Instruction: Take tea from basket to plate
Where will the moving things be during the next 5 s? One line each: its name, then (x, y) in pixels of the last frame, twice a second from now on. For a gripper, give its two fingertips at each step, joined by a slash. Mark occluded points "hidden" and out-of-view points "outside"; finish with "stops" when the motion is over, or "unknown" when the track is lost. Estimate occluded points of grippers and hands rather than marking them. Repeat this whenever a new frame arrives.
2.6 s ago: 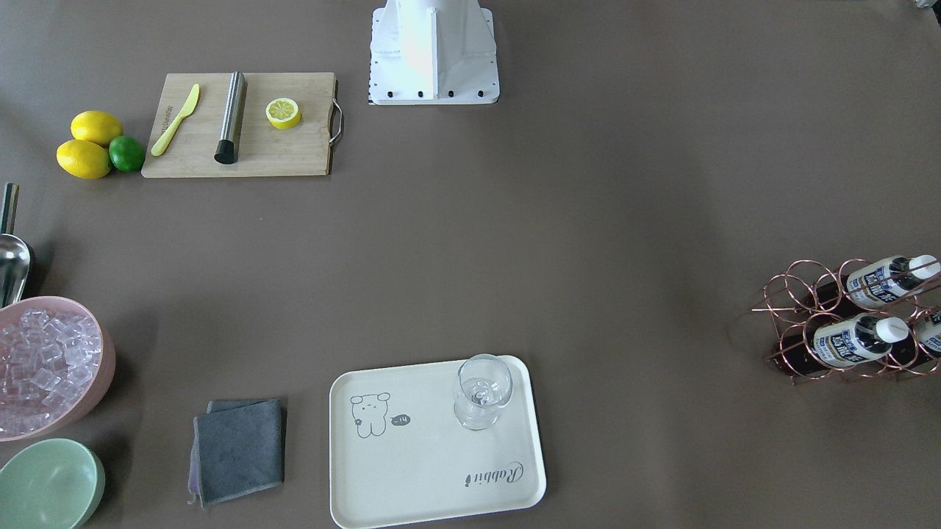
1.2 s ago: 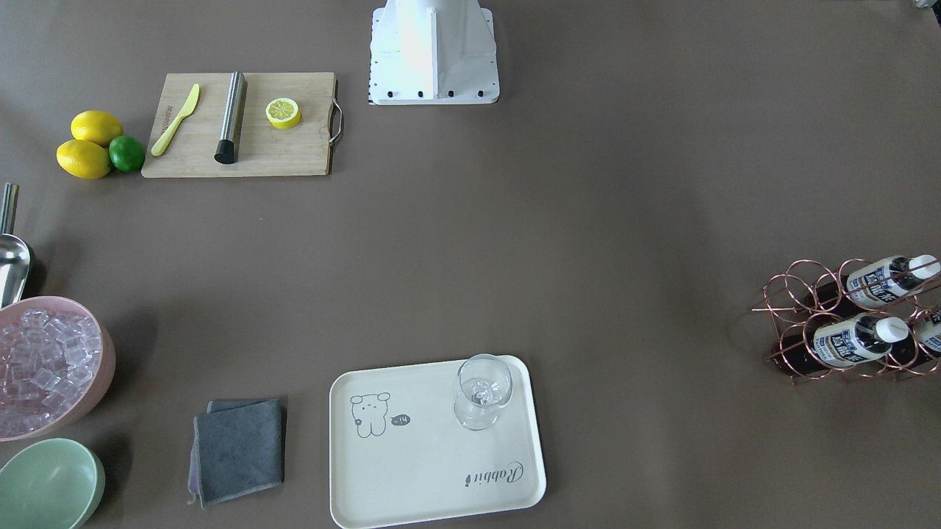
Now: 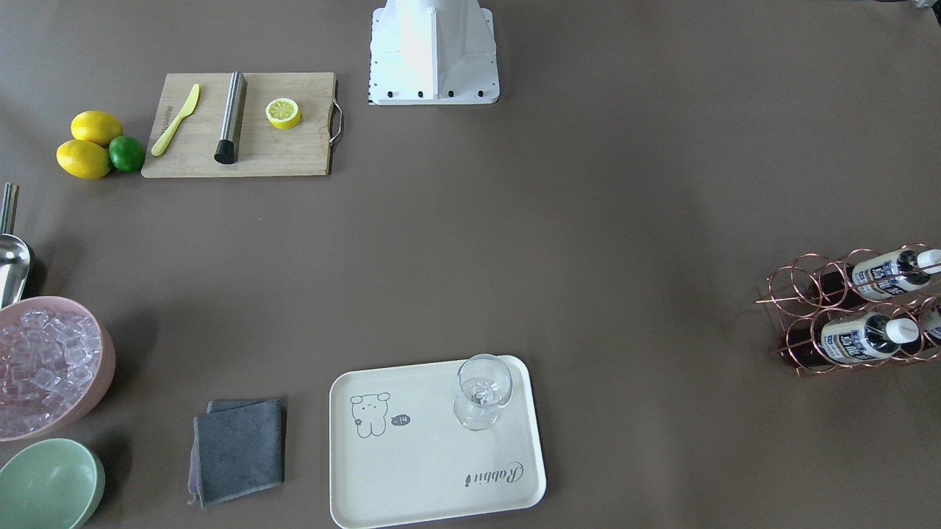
copper wire basket: (863, 310) (863, 319) (852, 313) (834, 300) (769, 277) (705, 255) (651, 233) (584, 214) (515, 195) (489, 196) (464, 199)
tea bottle with white cap: (847, 339) (849, 350) (835, 346) (810, 334) (740, 310) (673, 288) (621, 269) (553, 249) (482, 227) (450, 227) (422, 228)
tea bottle with white cap: (878, 278) (880, 286) (870, 280) (852, 265) (782, 240) (713, 215) (653, 192) (587, 173) (520, 155) (491, 159) (465, 163)
tea bottle with white cap: (935, 325) (936, 338) (931, 333) (920, 319) (851, 290) (784, 261) (726, 229) (659, 213) (590, 201) (560, 204) (531, 208)
robot's left gripper: outside outside outside outside (894, 218)/(882, 202) (815, 188)/(804, 173) (743, 155)/(731, 141) (645, 133)/(634, 120) (560, 118)/(551, 106) (497, 114)/(490, 101) (452, 120)/(447, 108)
robot's right gripper: outside outside outside outside outside outside outside outside outside (5, 193)/outside (60, 207)/outside

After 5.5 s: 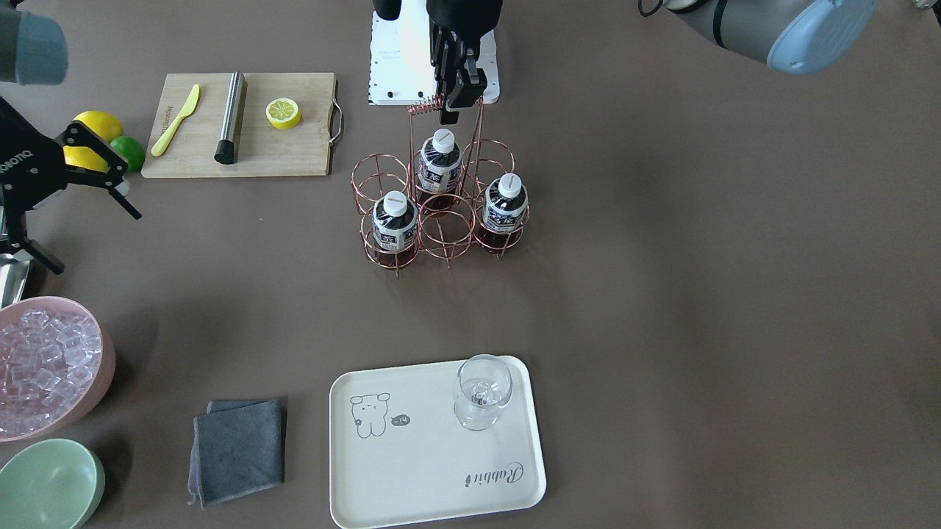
tea bottle with white cap: (393, 229) (391, 222) (391, 219) (392, 220) (393, 220) (394, 217) (396, 216) (397, 213) (397, 207) (397, 202) (385, 197)
robot's left gripper: (448, 127)/(443, 115) (443, 127)/(440, 116) (441, 128)/(438, 117) (442, 128)/(438, 117) (443, 127)/(440, 116) (452, 126)/(448, 115) (462, 118)/(458, 107) stops
robot's right gripper: (143, 215)/(71, 264) (282, 200)/(223, 247) (322, 197)/(267, 241) (374, 170)/(325, 216) (400, 164)/(352, 207) (409, 170)/(361, 211) (417, 179)/(370, 217) (417, 184)/(376, 217) (411, 194)/(391, 210) (417, 179)/(397, 194) (415, 164)/(394, 180)

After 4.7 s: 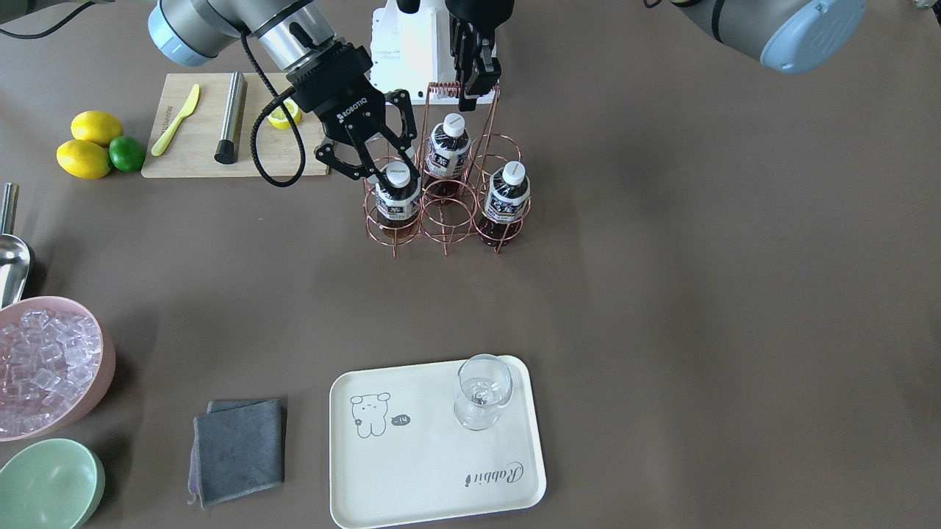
copper wire basket: (445, 187) (445, 186) (444, 185) (457, 181) (473, 176) (552, 195) (634, 212) (728, 221) (821, 229) (880, 266) (904, 301)
tea bottle with white cap: (397, 200) (376, 196) (356, 192) (330, 289) (302, 404) (337, 431) (370, 452) stops
tea bottle with white cap: (445, 153) (447, 150) (448, 147) (460, 144) (475, 140) (551, 156) (631, 173) (730, 180) (829, 187) (894, 225) (921, 266)
tea bottle with white cap: (506, 201) (504, 201) (503, 201) (518, 194) (536, 185) (618, 204) (703, 223) (798, 237) (893, 251) hidden hidden
robot's left gripper: (467, 114)/(463, 103) (467, 114)/(463, 103) (468, 114)/(464, 104) (475, 110)/(471, 99) (510, 90)/(505, 79) (573, 93)/(568, 81) (695, 120)/(689, 107) (855, 139)/(846, 124) outside outside outside
robot's right gripper: (420, 173)/(399, 189) (410, 155)/(388, 172) (367, 149)/(341, 168) (259, 234)/(225, 253) (286, 382)/(250, 399) (351, 441)/(318, 455) (383, 446)/(353, 458) (392, 438)/(363, 449) (385, 436)/(356, 447) (386, 433)/(352, 446) (402, 414)/(328, 443)

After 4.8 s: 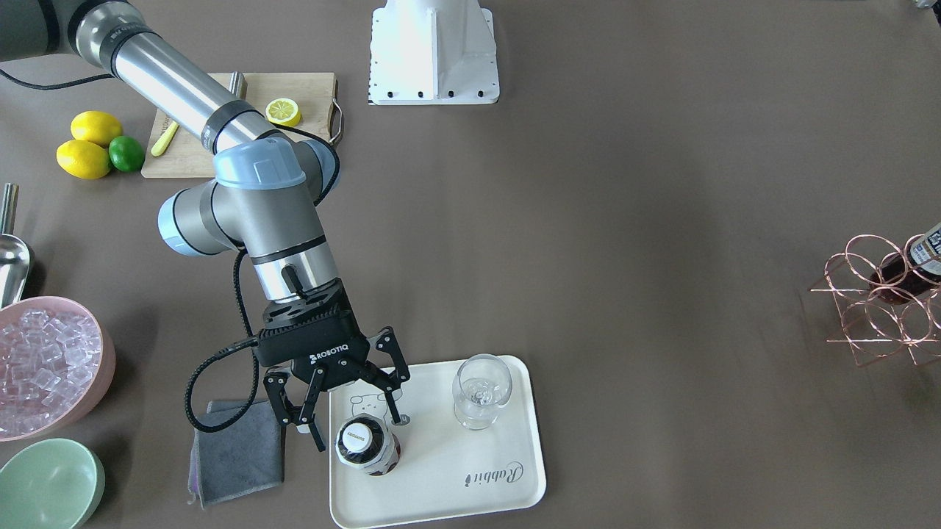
copper wire basket: (909, 298) (896, 306) (887, 313) (882, 319) (873, 325) (864, 331) stops
tea bottle with white cap: (926, 260) (911, 278) (903, 285) (899, 288) (889, 291) (879, 294) (877, 291) stops
robot's right gripper: (396, 420)/(334, 444) (394, 414)/(315, 444) (282, 338)/(192, 362) (77, 298)/outside outside outside outside outside stops

